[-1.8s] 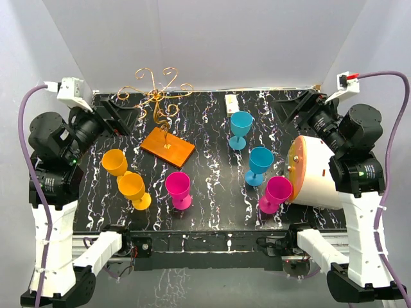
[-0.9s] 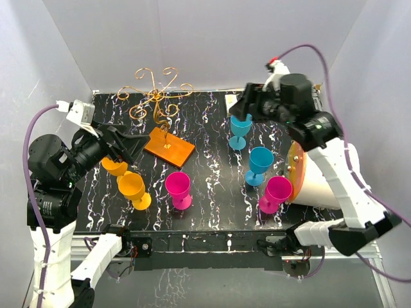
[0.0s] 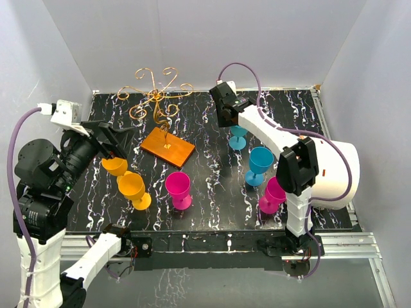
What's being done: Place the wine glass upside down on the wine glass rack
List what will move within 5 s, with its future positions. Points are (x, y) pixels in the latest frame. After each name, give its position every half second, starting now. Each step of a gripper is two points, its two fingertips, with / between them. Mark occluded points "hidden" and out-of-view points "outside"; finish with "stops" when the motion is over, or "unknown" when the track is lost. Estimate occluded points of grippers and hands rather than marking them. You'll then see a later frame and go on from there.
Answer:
light blue wine glass: (240, 129) (241, 131) (249, 114) (249, 90) (244, 85) (242, 89) (239, 88) (235, 88) (234, 91) (229, 96) (225, 103)
robot's left gripper: (107, 121)/(135, 126) (97, 121)/(127, 123) (111, 124)/(138, 133) (161, 98)/(173, 112) (209, 101)/(215, 100) (211, 86)/(214, 79) (211, 82)/(213, 76) (217, 78)/(219, 73) (221, 74)/(221, 73) (216, 75)/(217, 75) (222, 89)/(224, 90)
robot's right gripper: (226, 124)/(233, 123) (231, 126)/(233, 126) (242, 108)/(244, 109) (252, 91)/(253, 91) (254, 87)/(255, 87) (253, 92)/(254, 92) (252, 91)/(252, 92) (243, 98)/(243, 97) (242, 104)/(242, 104) (231, 121)/(237, 122) (249, 125)/(258, 125)

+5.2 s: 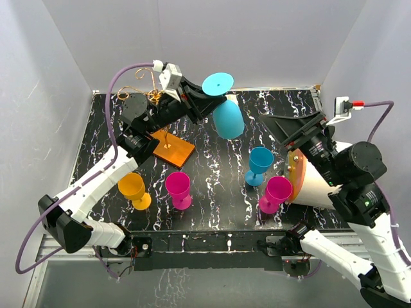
light blue wine glass: (225, 107) (225, 114) (224, 117) (227, 119) (230, 121) (228, 121) (221, 109) (214, 92) (194, 67) (178, 73) (166, 75)
robot's left gripper: (225, 94)/(226, 96) (229, 106)/(230, 109) (229, 112)/(230, 114) (223, 106)/(230, 123) (216, 117)/(224, 121) (223, 114)/(224, 113) (218, 100)/(218, 99) (212, 78)/(212, 77) (193, 54)/(193, 53) (176, 59)/(176, 58) (164, 61)/(164, 61)
robot's right gripper: (259, 114)/(265, 118) (233, 100)/(237, 108) (235, 103)/(236, 105) (233, 106)/(234, 108) (243, 107)/(244, 109) (238, 112)/(239, 113) (241, 107)/(246, 117) (253, 106)/(259, 117) (255, 108)/(260, 119) (254, 109)/(259, 119) (251, 111)/(256, 121)

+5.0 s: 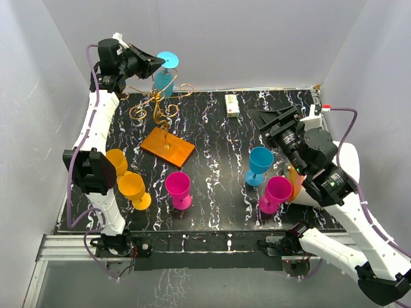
light blue wine glass: (165, 75) (161, 79) (163, 82) (166, 85) (170, 85) (174, 82) (172, 80) (168, 80) (165, 83) (167, 87) (170, 90)
robot's left gripper: (164, 61)/(164, 61) (159, 65)/(159, 64) (161, 71)/(161, 71) (161, 70)/(161, 70) (167, 71)/(167, 71) (171, 67)/(171, 66) (170, 66)/(171, 65) (167, 66)/(167, 65) (163, 69)/(163, 68) (158, 75)/(160, 72) (155, 79)/(160, 72)

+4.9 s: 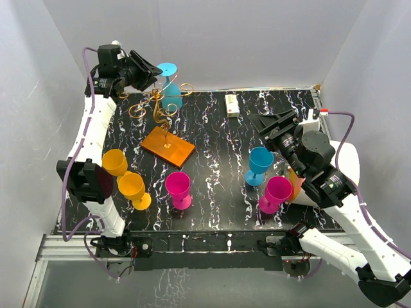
darker blue wine glass: (259, 165) (259, 165) (259, 165) (259, 165) (260, 166) (256, 153) (254, 127) (255, 112) (255, 102) (249, 103) (246, 103)
robot's left gripper: (155, 79)/(160, 72) (146, 88)/(154, 80) (123, 111)/(137, 112) (139, 132)/(153, 136) (142, 134)/(156, 139) (148, 128)/(162, 133) (167, 115)/(178, 119) (187, 114)/(196, 111) (210, 110)/(218, 102) (230, 100)/(237, 95) (229, 88)/(231, 85)
robot's right gripper: (250, 115)/(255, 125) (247, 120)/(257, 129) (249, 136)/(265, 140) (248, 152)/(259, 153) (249, 161)/(252, 161) (249, 145)/(251, 145) (256, 126)/(257, 126) (264, 113)/(265, 114) (267, 107)/(268, 107) (263, 108)/(263, 108) (259, 111)/(259, 111)

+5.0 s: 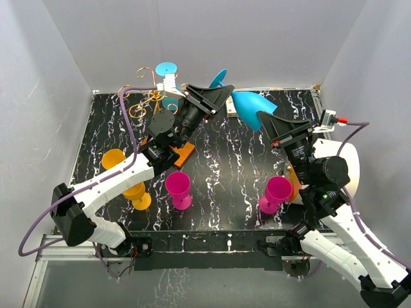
darker blue wine glass: (246, 103) (245, 105) (236, 112) (226, 124) (226, 130) (229, 133) (232, 133) (230, 135) (227, 136) (225, 138) (223, 135)
robot's left gripper: (229, 88)/(231, 85) (228, 84)/(228, 84) (224, 92)/(225, 92) (229, 119)/(230, 120) (232, 125)/(232, 126) (233, 130)/(233, 131) (223, 129)/(229, 140) (209, 130)/(221, 135) (214, 130)/(222, 127) (218, 132)/(221, 130) (218, 132)/(218, 132)
robot's right gripper: (259, 111)/(259, 111) (253, 117)/(254, 117) (258, 125)/(266, 129) (247, 119)/(256, 121) (239, 123)/(244, 127) (235, 129)/(236, 131) (237, 129)/(238, 130) (238, 133)/(239, 134) (235, 134)/(235, 135) (229, 135)/(229, 136) (227, 135)/(228, 136)

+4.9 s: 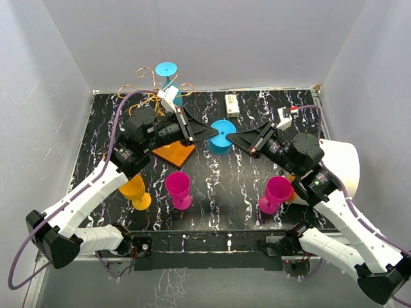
darker blue wine glass: (222, 137) (225, 128) (208, 99) (212, 99) (202, 88) (194, 88) (187, 89) (182, 95) (181, 97) (181, 99) (186, 98)
robot's left gripper: (218, 132)/(218, 132) (224, 120)/(224, 120) (209, 90)/(209, 89) (211, 85)/(211, 85) (198, 73)/(198, 73) (188, 73)/(188, 73) (182, 74)/(183, 74) (178, 82)/(178, 82) (175, 81)/(175, 81) (178, 89)/(178, 89) (183, 85)/(184, 85)
robot's right gripper: (227, 135)/(228, 136) (240, 129)/(244, 135) (259, 127)/(265, 134) (258, 127)/(264, 135) (260, 126)/(267, 133) (259, 126)/(266, 134) stops

